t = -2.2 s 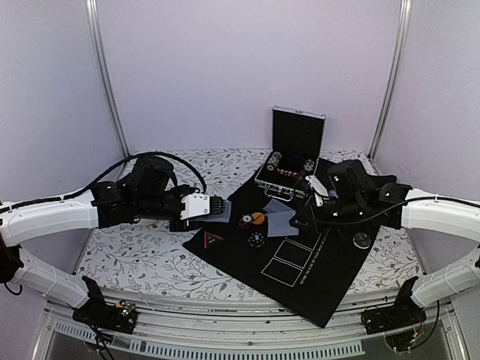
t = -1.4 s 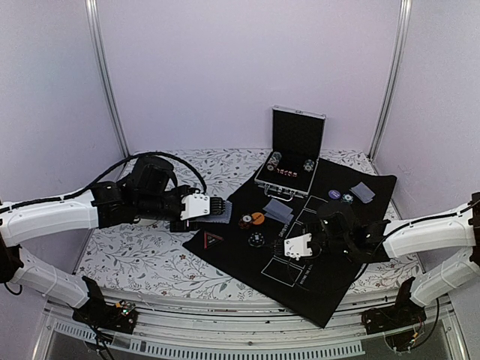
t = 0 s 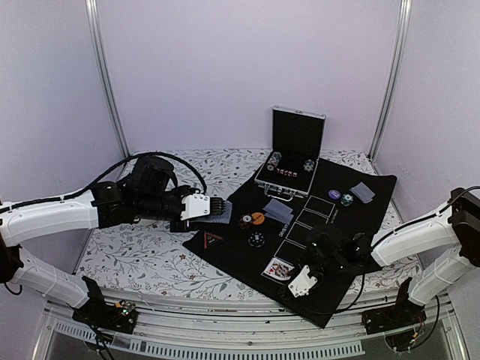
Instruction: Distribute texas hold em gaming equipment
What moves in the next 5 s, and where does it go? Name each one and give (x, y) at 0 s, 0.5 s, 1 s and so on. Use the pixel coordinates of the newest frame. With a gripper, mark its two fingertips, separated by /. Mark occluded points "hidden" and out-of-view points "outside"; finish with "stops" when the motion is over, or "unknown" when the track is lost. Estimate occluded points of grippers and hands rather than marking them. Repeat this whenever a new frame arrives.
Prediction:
ace of diamonds card: (215, 211) (215, 211) (215, 211) (215, 211) (215, 211) (215, 211) (219, 211) (223, 210) (226, 208) (230, 204) (227, 201)
robot's right gripper: (288, 275)/(288, 274) (294, 279)/(288, 270) (275, 230)/(282, 192) (232, 183)/(247, 181) (213, 206)/(227, 207) (217, 214)/(229, 214) (222, 211)/(231, 210) (227, 208)/(232, 208) (231, 206)/(234, 206) (239, 199)/(239, 199) (232, 195)/(232, 195)

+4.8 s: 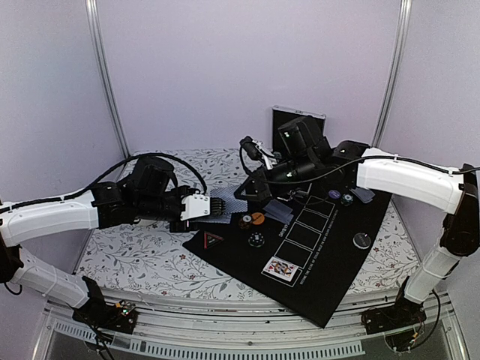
ace of diamonds card: (229, 200) (224, 202) (226, 204) (222, 207) (223, 209) (225, 208) (227, 207) (223, 209) stops
robot's right gripper: (236, 195)/(237, 195) (230, 198)/(230, 198) (231, 201)/(231, 201) (227, 204)/(227, 204) (224, 206)/(228, 204) (229, 205)/(233, 203) (231, 202)/(232, 202) (225, 205)/(226, 204) (221, 206)/(222, 205) (218, 204)/(221, 201) (221, 198)/(228, 193)

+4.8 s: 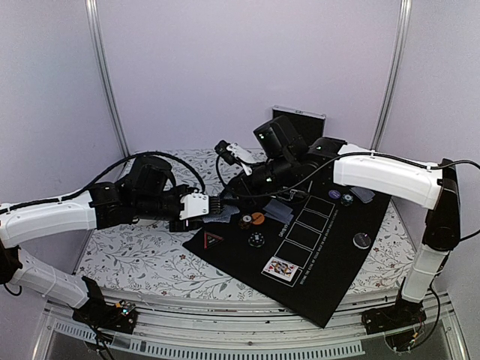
robot's right gripper: (219, 200)/(226, 194) (223, 197)/(226, 195) (226, 195)/(227, 195) (229, 193)/(230, 193) (223, 195)/(233, 192) (222, 198)/(236, 194) (228, 201)/(236, 199) (233, 201)/(234, 201) (234, 197)/(234, 197) (231, 193)/(232, 193) (225, 190)/(229, 189)

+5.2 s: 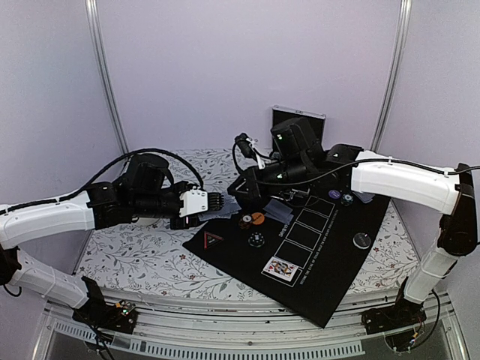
ace of diamonds card: (223, 201) (223, 200) (234, 192) (256, 176) (278, 160) (272, 185) (269, 214) (286, 248) (290, 250) (292, 250) (293, 252)
robot's right gripper: (228, 191)/(229, 191) (228, 186)/(229, 186) (234, 180)/(234, 180) (241, 169)/(241, 169) (288, 145)/(288, 145) (286, 195)/(286, 195) (277, 225)/(277, 224) (290, 252)/(290, 251) (296, 261)/(296, 260) (300, 263)/(298, 260) (296, 248)/(291, 228)

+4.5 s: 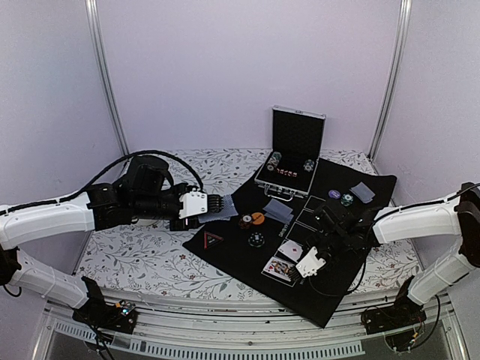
robot's right gripper: (301, 264)/(298, 260) (294, 240)/(290, 220) (290, 218)/(295, 216) (297, 236)/(298, 236) (289, 239)/(290, 238) (285, 238)/(290, 235) (251, 186)/(261, 183) (229, 198)/(239, 198) (228, 200)/(229, 200) (232, 198)/(232, 198) (230, 191)/(231, 191)

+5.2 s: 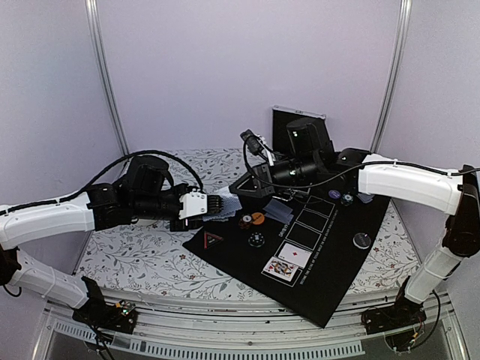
blue-backed playing card: (223, 201) (224, 198) (224, 195) (222, 198) (220, 201) (219, 201) (217, 200) (214, 197) (224, 185) (269, 149) (288, 167)
robot's right gripper: (230, 190)/(231, 190) (232, 188)/(232, 188) (229, 181)/(229, 181) (225, 189)/(227, 189) (224, 189)/(229, 189) (222, 188)/(223, 188) (218, 194)/(220, 194) (216, 191)/(216, 191) (230, 172)/(231, 172) (271, 140)/(272, 140) (302, 202)/(303, 202)

